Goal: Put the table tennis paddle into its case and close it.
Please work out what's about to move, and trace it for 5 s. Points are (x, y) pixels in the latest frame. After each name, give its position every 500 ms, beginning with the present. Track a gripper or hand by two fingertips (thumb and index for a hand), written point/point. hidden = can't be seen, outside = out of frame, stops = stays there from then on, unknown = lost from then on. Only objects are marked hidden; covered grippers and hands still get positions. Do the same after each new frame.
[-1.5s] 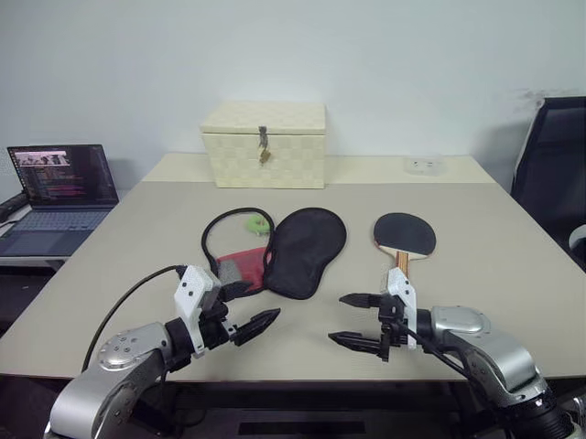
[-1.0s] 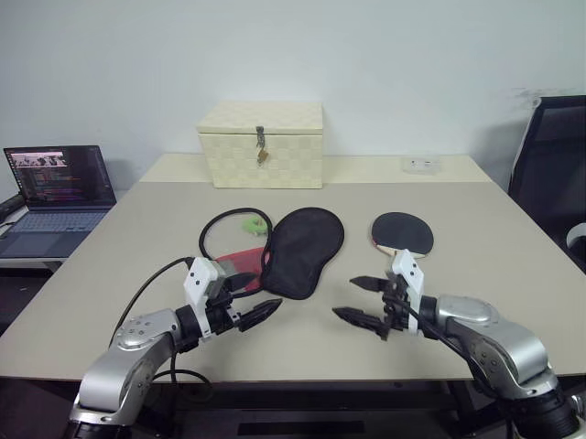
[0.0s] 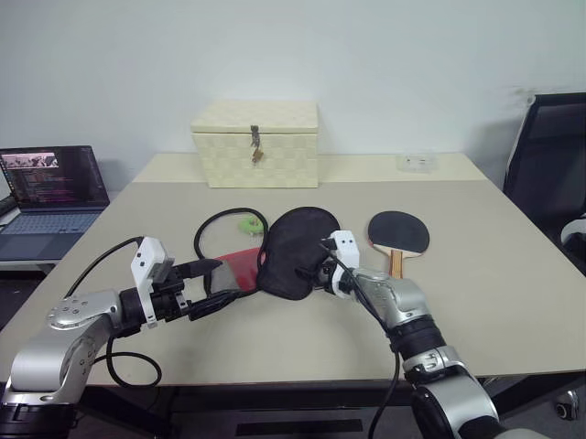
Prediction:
table tennis paddle: (398, 239) (399, 239) (400, 239) (400, 239) (402, 239) (398, 237) (398, 237) (406, 234) (409, 230) stops
black and red paddle case: (268, 252) (275, 253) (282, 254) (299, 252) stops
green plush ring zipper pull: (252, 225) (255, 225) (259, 225) (266, 229) stops
left gripper: (223, 262)/(241, 293) (218, 260)/(237, 291) (214, 258)/(233, 289) (223, 253)/(240, 284) (225, 255)/(242, 285) (234, 249)/(250, 280) (241, 245)/(255, 275) (238, 252)/(254, 282) (233, 255)/(250, 285) (233, 252)/(250, 283) (237, 248)/(252, 279)
right gripper: (313, 252)/(295, 271) (320, 257)/(309, 269) (326, 263)/(324, 267) (350, 262)/(348, 265) (369, 232)/(355, 250) (412, 230)/(399, 254) (399, 237)/(389, 261) (398, 233)/(396, 255) (418, 210)/(415, 229) (412, 215)/(405, 241) (403, 219)/(394, 246)

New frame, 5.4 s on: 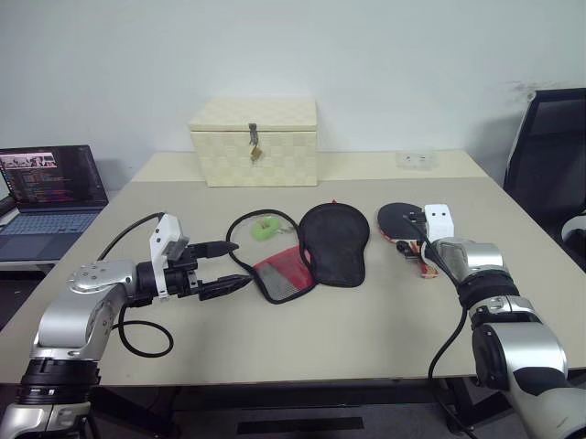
table tennis paddle: (409, 230) (409, 230) (410, 229) (397, 199) (347, 221) (338, 229) (335, 232) (334, 233) (336, 233) (338, 233) (343, 233)
black and red paddle case: (299, 251) (299, 251) (299, 251) (297, 250) (299, 250) (299, 250) (299, 250) (297, 250) (300, 250) (303, 248) (309, 244)
left gripper: (239, 246)/(254, 277) (242, 242)/(256, 273) (241, 245)/(255, 276) (229, 250)/(245, 282) (230, 250)/(245, 281) (230, 250)/(245, 281) (230, 249)/(245, 279) (212, 255)/(228, 274) (218, 261)/(223, 267) (240, 260)/(242, 263) (266, 252)/(268, 255)
right gripper: (406, 219)/(396, 244) (408, 224)/(400, 252) (413, 240)/(407, 247) (402, 216)/(396, 223) (353, 236)/(347, 244) (344, 245)/(338, 252) (336, 219)/(326, 240) (360, 219)/(341, 240) (367, 233)/(349, 258) (369, 235)/(352, 262) (374, 232)/(355, 260)

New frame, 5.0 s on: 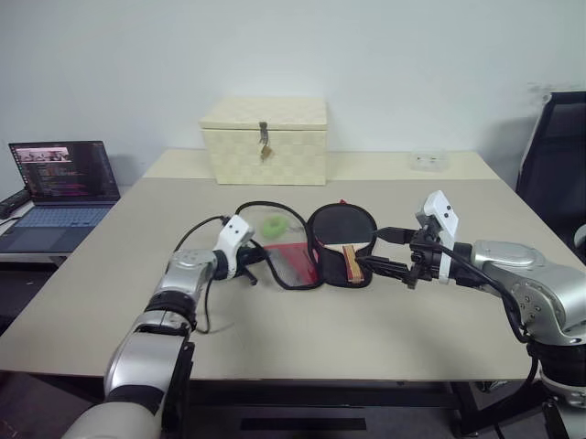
table tennis paddle: (343, 233) (342, 233) (343, 233) (343, 233) (330, 235) (324, 235) (304, 241) (294, 279) (292, 293) stops
black and red paddle case: (309, 244) (340, 242) (341, 242) (342, 242) (329, 244) (322, 244) (301, 252) (291, 294) (290, 309) stops
green plush ring zipper pull: (275, 227) hidden hidden (276, 227) (264, 230) (259, 231) (253, 231) (249, 248) (245, 258) stops
left gripper: (266, 252)/(268, 255) (334, 215)/(336, 218) (285, 228)/(287, 231) (247, 236)/(248, 240) (247, 233)/(248, 237) (247, 238)/(248, 241) (249, 262)/(250, 265) (264, 311)/(265, 316) (266, 313)/(266, 316) (265, 311)/(266, 315) (231, 271)/(244, 282)
right gripper: (374, 232)/(355, 260) (401, 227)/(380, 244) (388, 226)/(366, 248) (376, 226)/(354, 251) (359, 229)/(340, 253) (343, 242)/(332, 255) (310, 261)/(307, 265) (305, 304)/(303, 308) (307, 318)/(305, 323) (324, 321)/(316, 327) (303, 279)/(285, 298)

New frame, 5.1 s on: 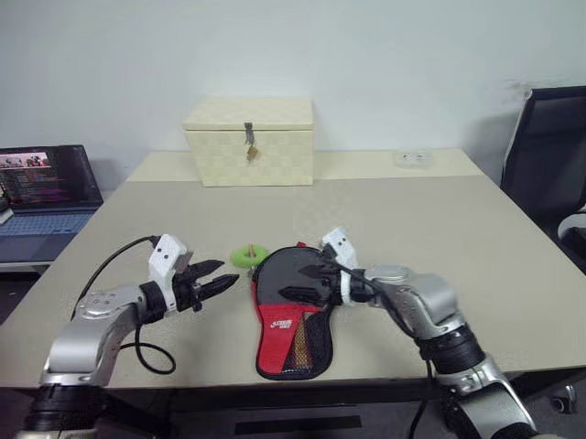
table tennis paddle: (295, 294) (299, 293) (299, 293) (297, 292) (296, 292) (299, 293) (303, 294) (309, 297) (316, 298) stops
black and red paddle case: (293, 311) (298, 309) (297, 309) (295, 309) (294, 308) (297, 309) (301, 311) (305, 315) (312, 316) stops
green plush ring zipper pull: (249, 256) (256, 254) (255, 253) (255, 252) (255, 251) (260, 225) (289, 217) hidden hidden hidden hidden
left gripper: (224, 262)/(240, 275) (219, 246)/(244, 258) (238, 250)/(262, 264) (245, 252)/(259, 261) (253, 255)/(256, 258) (259, 230)/(262, 233) (292, 225)/(294, 227) (322, 235)/(325, 237) (337, 238)/(340, 241) (353, 244)/(356, 247) (365, 249)/(368, 252)
right gripper: (299, 271)/(278, 292) (298, 273)/(277, 296) (303, 271)/(281, 293) (303, 276)/(283, 297) (303, 281)/(286, 302) (306, 284)/(288, 305) (310, 291)/(293, 311) (310, 303)/(292, 324) (307, 316)/(288, 337) stops
human hand: outside outside outside outside outside outside outside outside outside (3, 176)/(10, 178) (2, 187)/(7, 190)

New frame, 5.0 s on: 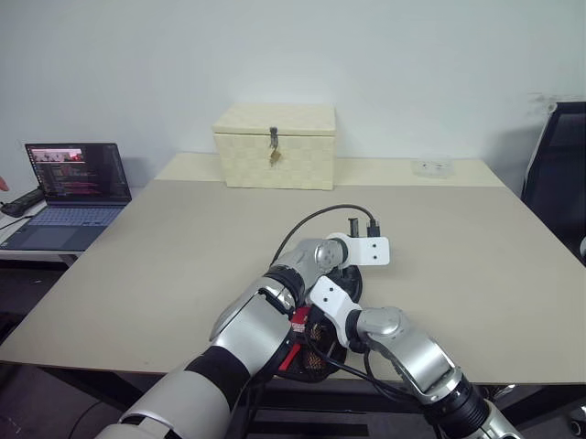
green plush ring zipper pull: hidden (361, 253) (365, 264) (365, 263) (365, 262) (372, 259) (380, 260) (384, 316) (387, 371) (367, 387) (353, 393)
left gripper: (365, 249)/(368, 252) (344, 234)/(363, 248) (306, 201)/(333, 212) (299, 231)/(316, 255) (312, 271)/(321, 300) (318, 275)/(327, 304) (325, 277)/(333, 307) (332, 278)/(341, 308) (339, 279)/(348, 309) (346, 277)/(355, 307) (316, 270)/(327, 293)
right gripper: (309, 315)/(290, 337) (306, 310)/(288, 331) (335, 288)/(315, 316) (374, 262)/(356, 290) (377, 255)/(363, 277) (381, 257)/(373, 269) (387, 262)/(385, 265) (395, 318)/(392, 322) (402, 375)/(400, 380) (382, 390)/(380, 394) (387, 291)/(376, 316)

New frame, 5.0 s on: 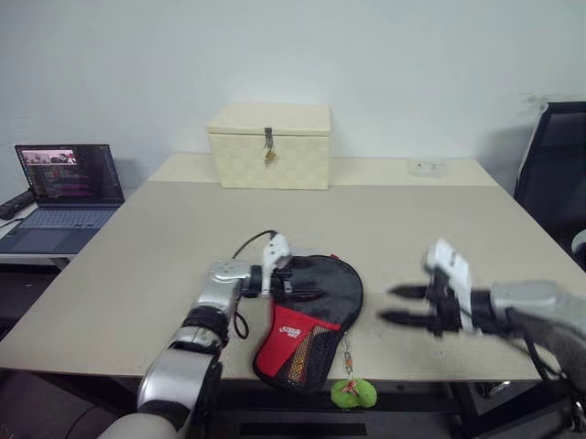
table tennis paddle: (317, 304) (321, 304) (318, 299) (316, 294) (309, 292) (316, 291) (319, 291) (320, 291) (321, 292) (328, 294) (331, 294)
black and red paddle case: (309, 322) (315, 322) (314, 317) (314, 312) (309, 310) (316, 309) (318, 309) (319, 310) (320, 310) (326, 311) (329, 311)
green plush ring zipper pull: (353, 393) (357, 397) (359, 382) (363, 363) (366, 357) (372, 357) (378, 357) (387, 356) (395, 355) (370, 374) (342, 390)
left gripper: (316, 270)/(327, 293) (278, 279)/(283, 316) (279, 278)/(285, 316) (280, 277)/(287, 316) (282, 272)/(291, 309) (302, 271)/(310, 305) (314, 275)/(321, 307) (321, 280)/(328, 312) (328, 284)/(334, 316) (332, 284)/(339, 316) (335, 281)/(342, 314)
right gripper: (387, 291)/(376, 316) (374, 265)/(356, 273) (364, 262)/(354, 267) (348, 252)/(345, 255) (336, 249)/(333, 253) (359, 244)/(343, 253) (381, 281)/(367, 296) (390, 312)/(381, 324) (398, 343)/(395, 351) (386, 367)/(385, 382) (372, 387)/(374, 411)

